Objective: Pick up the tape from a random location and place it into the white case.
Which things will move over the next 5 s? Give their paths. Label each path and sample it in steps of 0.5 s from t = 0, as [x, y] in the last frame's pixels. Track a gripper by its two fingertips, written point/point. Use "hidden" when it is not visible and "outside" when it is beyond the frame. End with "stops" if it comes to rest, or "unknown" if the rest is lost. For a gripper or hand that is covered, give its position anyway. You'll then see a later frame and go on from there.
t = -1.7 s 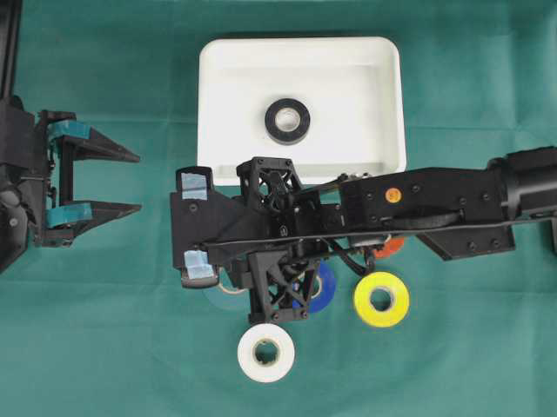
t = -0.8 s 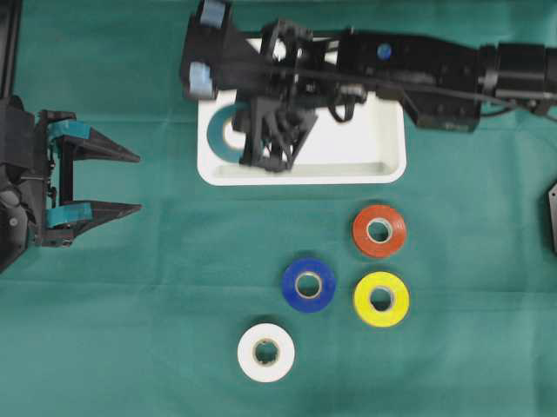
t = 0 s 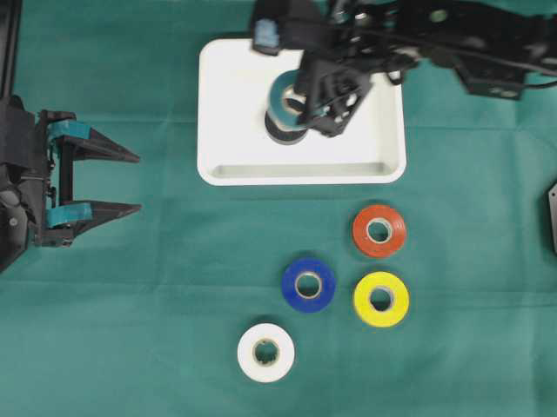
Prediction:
teal tape roll: [298, 100] [320, 95] [342, 90] [342, 90] [343, 91] [341, 100] [339, 115] [341, 119] stops
robot's right gripper: [291, 89]/[299, 69] [336, 82]/[345, 62] [334, 79]/[343, 60] [334, 79]/[343, 60] [334, 79]/[343, 60] [332, 90]/[341, 71] [332, 108]/[340, 92] [333, 110]/[341, 94] [328, 119]/[346, 83] [328, 109]/[352, 61] [338, 87]/[365, 36]

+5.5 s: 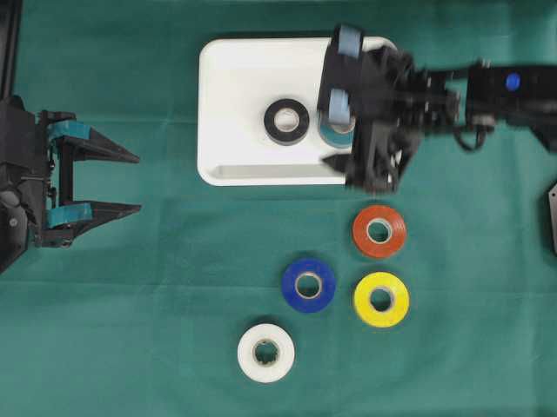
robot's left gripper: [136, 161]/[137, 212] [136, 161]/[137, 212] [136, 161]/[137, 212] [135, 162]/[136, 213] [135, 162]/[136, 213] [136, 174]/[134, 226] [136, 199]/[128, 252] [148, 200]/[139, 254] [217, 211]/[210, 266] [315, 219]/[309, 276] [375, 211]/[371, 269]
robot's right gripper: [314, 164]/[327, 104] [339, 184]/[348, 121] [421, 183]/[427, 117] [457, 220]/[456, 163] [459, 230]/[457, 175] stops

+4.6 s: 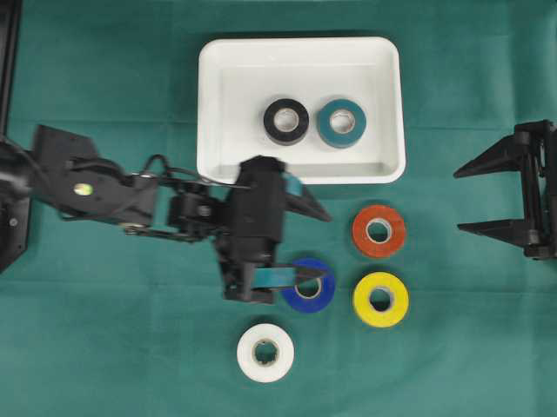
robot's left gripper: [327, 219]/[321, 276] [379, 210]/[376, 268] [381, 210]/[378, 266] [397, 215]/[387, 271] [396, 215]/[385, 271] [395, 215]/[385, 271] [396, 215]/[385, 271] [394, 218]/[383, 272] [382, 228]/[372, 278] [379, 224]/[369, 271] [376, 225]/[365, 272]

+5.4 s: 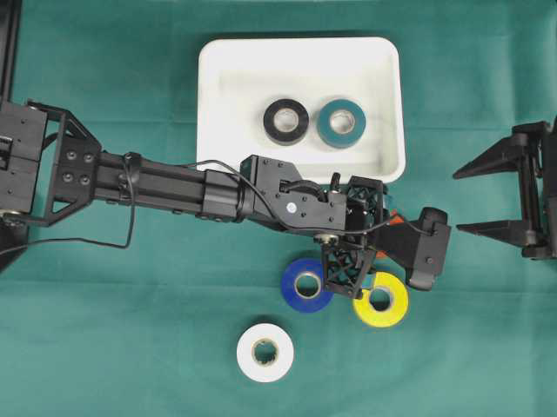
red tape roll: [379, 231] [377, 238] [376, 238] [380, 233] [390, 225] [398, 220] [403, 219] [403, 219] [401, 219] [389, 218] [321, 216]
robot's left gripper: [377, 228]/[366, 273] [372, 251]/[368, 263] [371, 251]/[367, 263] [375, 246]/[371, 258] [391, 236]/[386, 250] [395, 229]/[390, 244] [397, 231]/[392, 247] [397, 231]/[392, 247] [397, 231]/[392, 247] [382, 231]/[377, 247] [324, 231]/[321, 246]

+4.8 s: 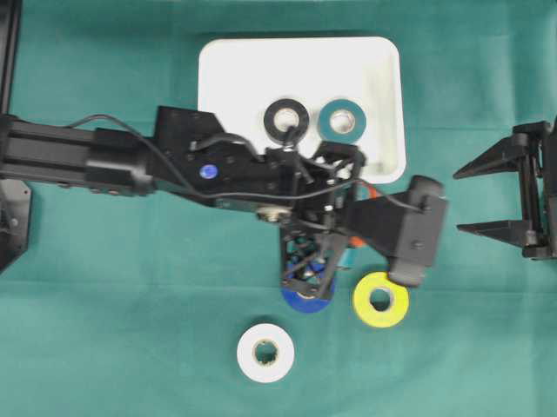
red tape roll: [357, 214] [264, 220] [230, 188] [237, 127] [240, 84] [238, 73] [238, 70] [238, 71] [240, 79] [243, 109] [241, 118]
robot's left gripper: [352, 230]/[349, 245] [269, 227]/[267, 242] [247, 226]/[246, 241] [251, 153]/[253, 168] [246, 85]/[250, 99] [245, 82]/[249, 96] [245, 83]/[250, 96] [245, 83]/[249, 96] [249, 89]/[253, 102] [251, 120]/[254, 131] [247, 127]/[251, 138]

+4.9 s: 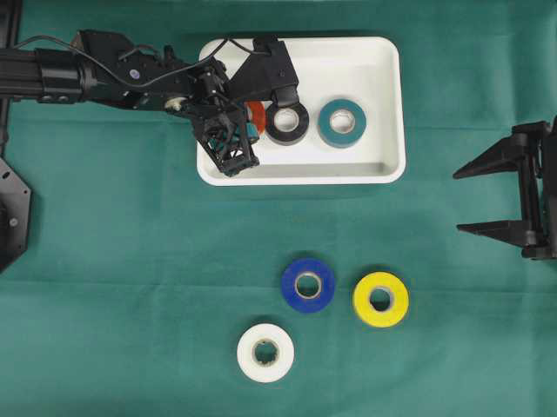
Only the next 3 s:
robot's left gripper: [247, 127]/[251, 138] [240, 111]/[254, 156] [239, 99]/[254, 150] [236, 74]/[253, 130] [252, 112]/[263, 171] [261, 157]/[263, 219] [237, 153]/[238, 217]

